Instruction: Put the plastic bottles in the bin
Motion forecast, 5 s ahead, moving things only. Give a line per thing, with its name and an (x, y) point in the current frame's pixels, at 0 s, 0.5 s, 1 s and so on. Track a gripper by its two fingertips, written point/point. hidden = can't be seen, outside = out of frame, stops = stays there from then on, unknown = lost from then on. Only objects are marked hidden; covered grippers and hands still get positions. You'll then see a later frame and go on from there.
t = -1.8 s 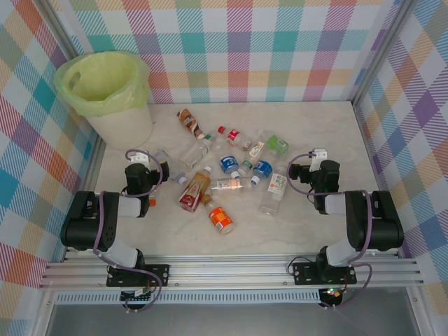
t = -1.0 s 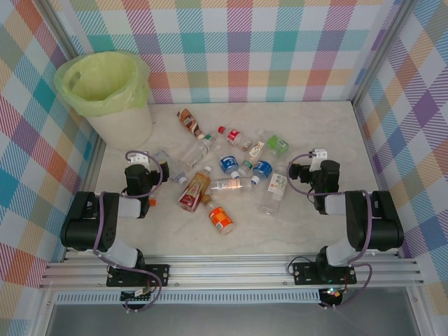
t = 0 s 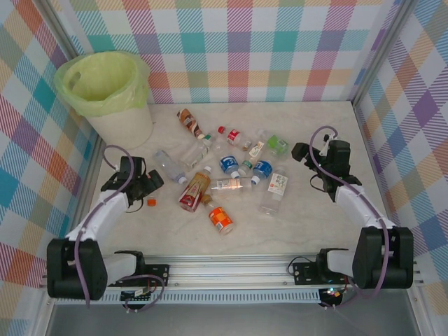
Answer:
small clear bottle with orange cap: (153, 188) (153, 188) (153, 186) (146, 167) (138, 138) (128, 83) hidden hidden hidden hidden hidden
robot's left gripper: (134, 194)/(156, 181) (140, 190)/(161, 181) (146, 186)/(159, 182) (144, 179)/(155, 175) (133, 135)/(143, 130) (121, 70)/(132, 65) (107, 57)/(120, 52) (103, 85)/(124, 75) (105, 78)/(130, 67) (92, 58)/(119, 43) (121, 84)/(146, 71)
robot's right gripper: (297, 147)/(317, 157) (296, 147)/(315, 157) (297, 146)/(315, 155) (296, 145)/(315, 155) (297, 142)/(316, 151) (297, 139)/(315, 147) (298, 142)/(317, 150) (297, 148)/(317, 155) (296, 149)/(316, 157) (293, 162)/(313, 170) (285, 181)/(301, 192)

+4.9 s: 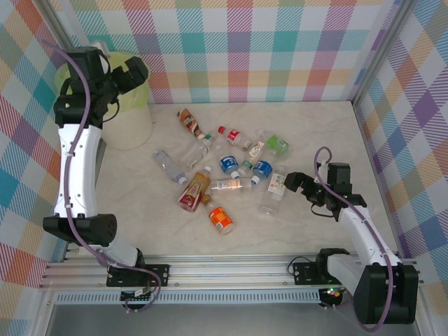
large clear bottle with white label: (274, 192) hidden hidden hidden hidden (265, 160) (252, 158) (243, 158) (234, 159) (233, 158) (214, 148)
robot's left gripper: (114, 81)/(139, 67) (133, 115)/(156, 102) (134, 134)/(156, 121) (137, 143)/(159, 130) (146, 147)/(166, 133) (169, 153)/(186, 140) (211, 158)/(224, 150) (225, 158)/(240, 153) (231, 154)/(239, 152) (230, 154)/(238, 153) (209, 149)/(218, 147)
robot's right gripper: (286, 180)/(303, 190) (270, 194)/(289, 204) (259, 201)/(282, 208) (264, 205)/(283, 208) (269, 206)/(286, 207) (259, 186)/(274, 185) (242, 183)/(254, 179) (231, 178)/(244, 171) (229, 182)/(241, 174) (229, 187)/(246, 174) (237, 180)/(259, 170)

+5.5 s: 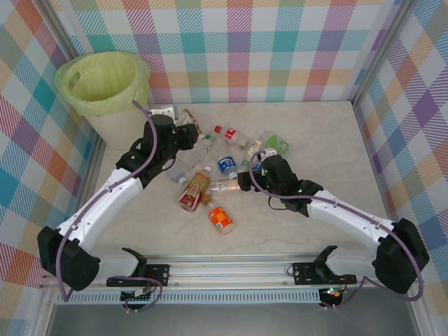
robot's left gripper: (181, 130)/(192, 128) (158, 84)/(171, 83) (115, 50)/(129, 49) (108, 54)/(121, 52) (109, 68)/(120, 66) (110, 73)/(132, 66) (110, 77)/(135, 64) (128, 101)/(147, 85) (161, 147)/(178, 133) (160, 156)/(177, 141) (165, 157)/(182, 143)
robot's right gripper: (242, 175)/(266, 171) (242, 165)/(267, 163) (243, 164)/(269, 162) (245, 163)/(271, 161) (247, 166)/(272, 164) (247, 166)/(272, 164) (236, 196)/(257, 188) (225, 222)/(244, 210) (216, 230)/(233, 216) (217, 233)/(233, 219) (222, 230)/(232, 220)

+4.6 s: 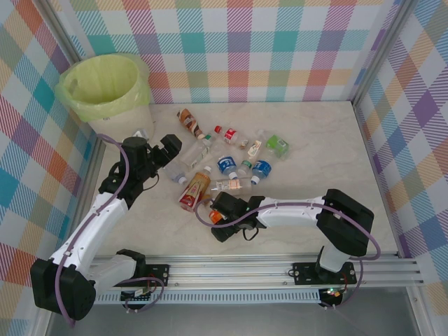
bottle with wide orange label: (218, 216) (217, 215) (219, 201) (221, 181) (218, 176) (215, 175) (214, 174) (203, 157) (185, 126) (156, 92) (122, 62)
robot's left gripper: (160, 156)/(177, 141) (167, 157)/(183, 143) (174, 158)/(190, 145) (186, 156)/(200, 145) (205, 161)/(219, 153) (210, 155)/(216, 152) (208, 154)/(215, 152) (199, 147)/(207, 145) (174, 110)/(184, 108) (130, 69)/(142, 64) (82, 39)/(93, 31)
robot's right gripper: (218, 232)/(233, 219) (223, 231)/(233, 221) (221, 221)/(231, 211) (222, 198)/(234, 191) (216, 193)/(228, 186) (214, 194)/(225, 187) (211, 196)/(228, 186) (219, 191)/(242, 180) (225, 185)/(249, 178) (220, 178)/(245, 172) (222, 176)/(247, 172)

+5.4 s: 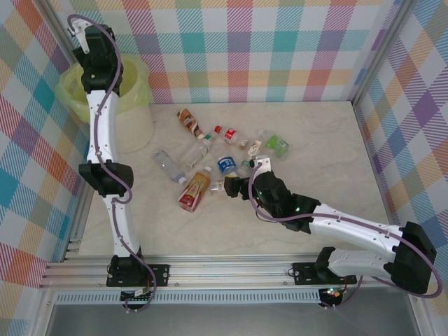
clear bottle with pale peach label: (230, 187) (230, 187) (230, 187) (230, 187) (230, 187) (230, 187) (231, 187) (232, 185) (225, 168) (213, 158) (206, 160)
robot's left gripper: (77, 50)/(87, 44) (76, 77)/(102, 66) (81, 81)/(108, 66) (115, 129)/(134, 112) (130, 158)/(148, 142) (132, 168)/(150, 152) (136, 172)/(153, 155) (144, 170)/(160, 154) (165, 157)/(177, 146) (188, 153)/(201, 145) (199, 147)/(207, 143)
robot's right gripper: (228, 177)/(253, 172) (229, 178)/(254, 173) (230, 178)/(254, 172) (229, 187)/(247, 171) (238, 199)/(245, 179) (240, 199)/(241, 177) (240, 198)/(240, 181) (244, 202)/(246, 189) (229, 186)/(236, 175) (211, 178)/(218, 172) (203, 179)/(209, 173)

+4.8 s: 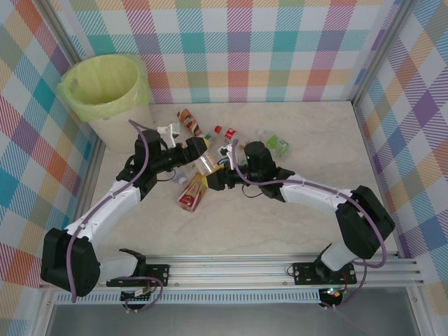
clear bottle with pale peach label: (206, 161) (206, 160) (196, 157) (168, 123) (134, 87) (114, 67) hidden hidden hidden hidden hidden
robot's left gripper: (198, 149)/(208, 143) (200, 144)/(208, 140) (185, 141)/(195, 137) (150, 103)/(165, 99) (110, 65)/(128, 60) (85, 44)/(104, 42) (79, 59)/(96, 54) (93, 72)/(114, 63) (97, 67)/(121, 53) (108, 99)/(126, 80) (135, 124)/(152, 107)
robot's right gripper: (204, 178)/(210, 173) (203, 177)/(211, 170) (216, 165)/(236, 160) (230, 168)/(252, 167) (231, 171)/(254, 170) (234, 171)/(256, 169) (233, 171)/(255, 169) (237, 177)/(260, 175) (238, 179)/(260, 175) (240, 184)/(263, 179) (250, 181)/(272, 184)

